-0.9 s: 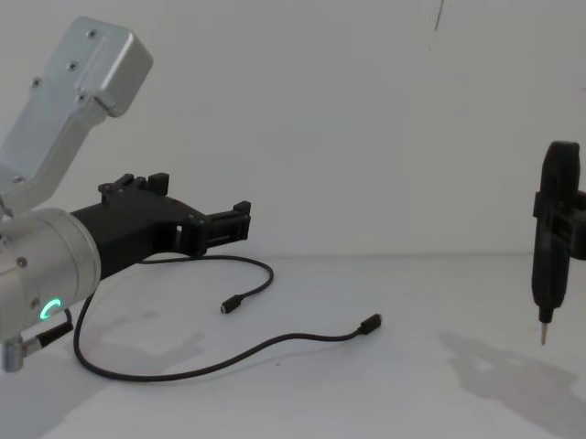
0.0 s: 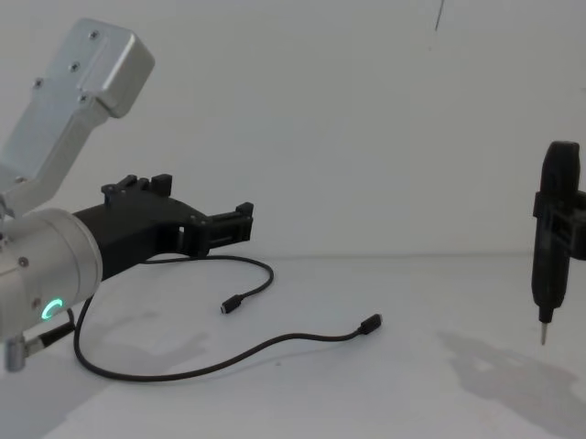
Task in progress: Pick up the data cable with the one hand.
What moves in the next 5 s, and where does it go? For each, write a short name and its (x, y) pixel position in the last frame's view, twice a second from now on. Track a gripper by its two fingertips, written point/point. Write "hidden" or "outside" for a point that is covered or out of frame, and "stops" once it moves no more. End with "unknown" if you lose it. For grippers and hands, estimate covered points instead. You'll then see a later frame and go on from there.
black data cable: (207, 316) (207, 316) (207, 316) (207, 316) (207, 316) (207, 316) (207, 316) (208, 316) (209, 310) (219, 298) (227, 303)
left gripper: (165, 182)/(247, 211) (202, 200)/(277, 232) (235, 240)/(299, 277) (261, 281)/(315, 323) (268, 291)/(318, 334) (274, 302)/(321, 345) (281, 312)/(322, 351) (293, 322)/(315, 344) (301, 315)/(311, 325) (310, 283)/(315, 291) (318, 273)/(323, 283)

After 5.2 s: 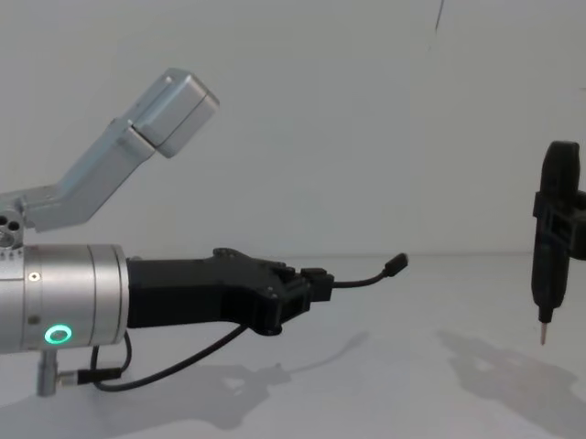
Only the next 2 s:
black data cable: (229, 310) (232, 318) stops
black voltage tester pen: (554, 230) (535, 175) (506, 135) (487, 147) (467, 158)
left gripper: (320, 278)/(326, 288) (326, 284)/(332, 295) stops
right gripper: (540, 205)/(558, 201) (524, 149)/(540, 148) (500, 105)/(515, 109) (481, 117)/(495, 120) (463, 128)/(476, 132)

